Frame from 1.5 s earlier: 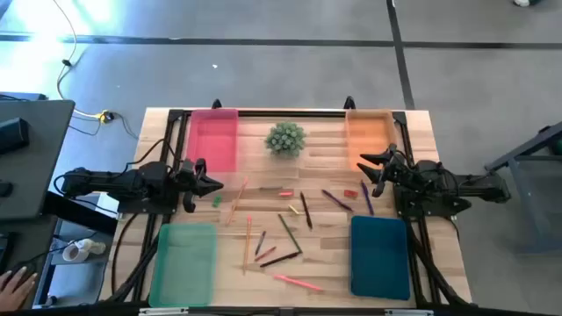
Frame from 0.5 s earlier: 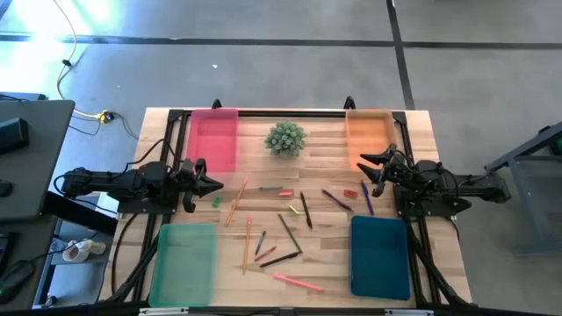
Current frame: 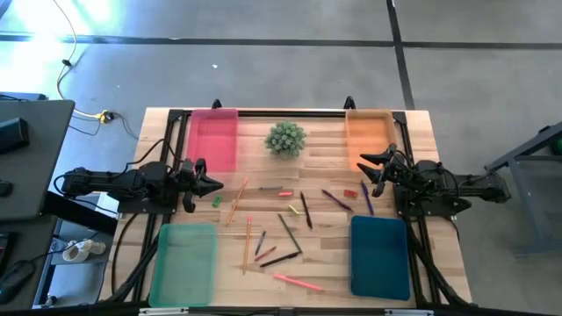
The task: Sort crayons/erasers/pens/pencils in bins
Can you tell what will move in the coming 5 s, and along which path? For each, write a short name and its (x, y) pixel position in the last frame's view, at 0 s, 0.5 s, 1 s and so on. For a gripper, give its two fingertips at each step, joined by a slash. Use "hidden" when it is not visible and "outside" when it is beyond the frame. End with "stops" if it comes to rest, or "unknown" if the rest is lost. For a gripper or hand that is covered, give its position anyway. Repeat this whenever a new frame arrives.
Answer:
robot's right gripper: (356, 164)/(359, 156) (356, 164)/(359, 156) (356, 164)/(359, 156) (357, 162)/(359, 156) (367, 148)/(368, 144) (375, 146)/(379, 143) (369, 170)/(376, 169) (365, 182)/(372, 180) (364, 190)/(371, 186) (364, 188)/(371, 185) (363, 195)/(371, 193)

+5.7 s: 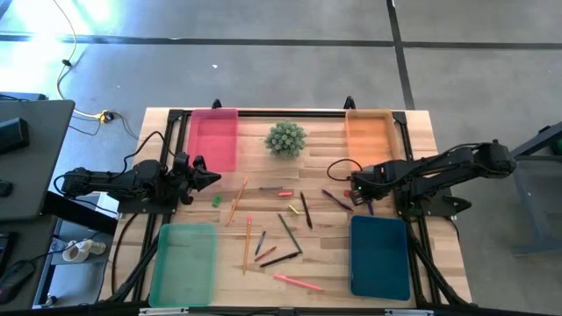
blue pen: (367, 197) (368, 198) (366, 199) (352, 189) (355, 174) (361, 159) (367, 144) (366, 147) stops
robot's left gripper: (221, 177)/(221, 177) (221, 177)/(221, 177) (221, 177)/(221, 177) (221, 177)/(221, 177) (221, 175)/(221, 175) (221, 172)/(221, 172) (221, 172)/(221, 172) (220, 166)/(220, 166) (221, 165)/(220, 168) (209, 149)/(208, 153) (213, 162)/(215, 165)
robot's right gripper: (367, 199)/(371, 198) (369, 199)/(370, 199) (365, 199)/(366, 199) (350, 189)/(351, 189) (349, 152)/(350, 151) (368, 126)/(369, 126) (366, 145)/(367, 145) (367, 147)/(368, 147) (365, 149)/(369, 147) (360, 131)/(366, 130) (361, 119)/(367, 117)

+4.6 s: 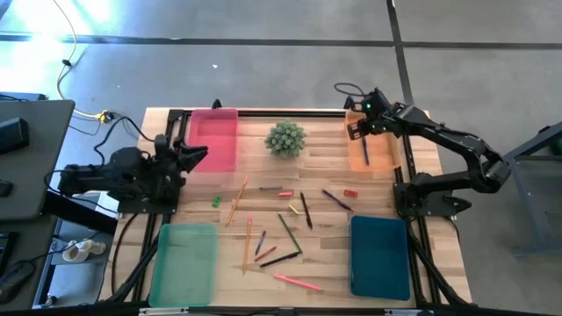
robot's left gripper: (209, 149)/(209, 152) (213, 164)/(216, 167) (215, 183)/(218, 186) (214, 189)/(221, 193) (211, 195)/(220, 199) (210, 199)/(219, 204) (212, 200)/(220, 205) (214, 201)/(219, 204) (217, 197)/(221, 199) (222, 195)/(226, 198) (228, 168)/(231, 169)
robot's right gripper: (359, 127)/(364, 125) (362, 119)/(367, 117) (362, 119)/(367, 118) (362, 119)/(367, 117) (362, 119)/(367, 117) (362, 119)/(367, 117) (361, 121)/(366, 118) (355, 124)/(360, 122) (349, 130)/(353, 127) (349, 131)/(353, 127) (342, 136)/(346, 132)

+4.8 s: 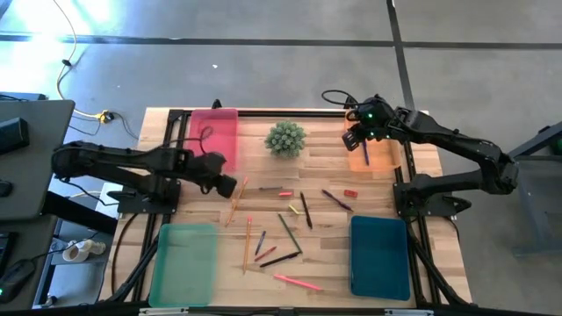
robot's left gripper: (230, 183)/(233, 185) (222, 151)/(225, 152) (217, 148)/(221, 149) (217, 150)/(224, 153) (226, 141)/(233, 144) (217, 150)/(224, 156) (221, 170)/(227, 177) (223, 181)/(230, 187) (230, 196)/(237, 202) (234, 199)/(241, 205) (235, 193)/(243, 199)
robot's right gripper: (348, 132)/(352, 128) (333, 143)/(337, 139) (334, 164)/(338, 160) (332, 187)/(335, 183) (315, 195)/(319, 192) (306, 194)/(310, 190) (327, 189)/(332, 185) (333, 179)/(338, 175) (338, 173)/(342, 169) stops

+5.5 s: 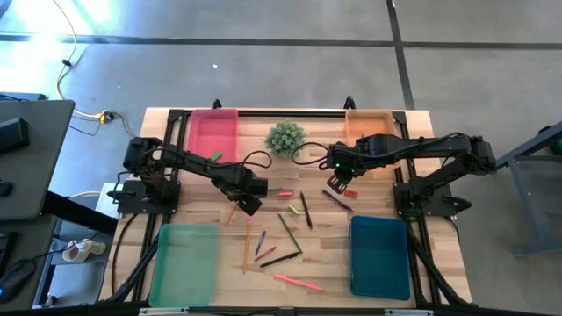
orange pencil: (236, 202) (237, 201) (237, 201) (235, 200) (231, 198) (208, 212) (187, 242) (187, 244) hidden hidden hidden
robot's left gripper: (234, 195)/(241, 201) (234, 200)/(239, 204) (237, 202)/(238, 203) (237, 200)/(237, 200) (236, 193)/(236, 193) (208, 215)/(208, 215) (188, 243)/(188, 243) (188, 247)/(188, 247) (186, 249)/(186, 249) (186, 251)/(186, 251) (182, 250)/(187, 254)
robot's right gripper: (339, 174)/(343, 169) (339, 174)/(343, 169) (339, 174)/(343, 170) (339, 174)/(343, 170) (337, 174)/(341, 169) (329, 172)/(333, 168) (314, 169)/(318, 165) (304, 179)/(307, 175) (318, 190)/(322, 185) (329, 191)/(332, 186) (335, 192)/(338, 187)

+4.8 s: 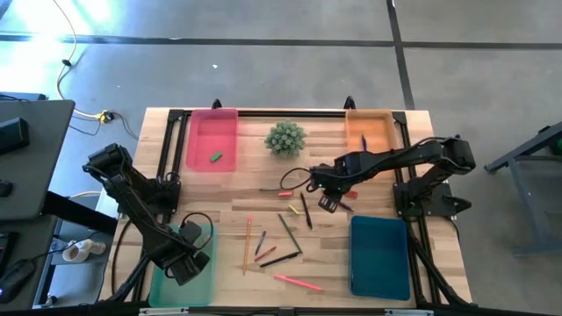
robot's left gripper: (184, 250)/(187, 252) (179, 250)/(186, 256) (188, 243)/(194, 248) (206, 218)/(212, 223) (215, 199)/(221, 204) (232, 182)/(237, 187) (250, 161)/(254, 167) (257, 172)/(261, 178) (268, 176)/(271, 182) (267, 183)/(270, 190) (266, 186)/(268, 193)
robot's right gripper: (331, 193)/(334, 188) (337, 192)/(340, 187) (344, 191)/(346, 186) (346, 181)/(348, 176) (347, 173)/(350, 168) (348, 164)/(352, 160) (347, 165)/(351, 161) (343, 164)/(348, 160) stops

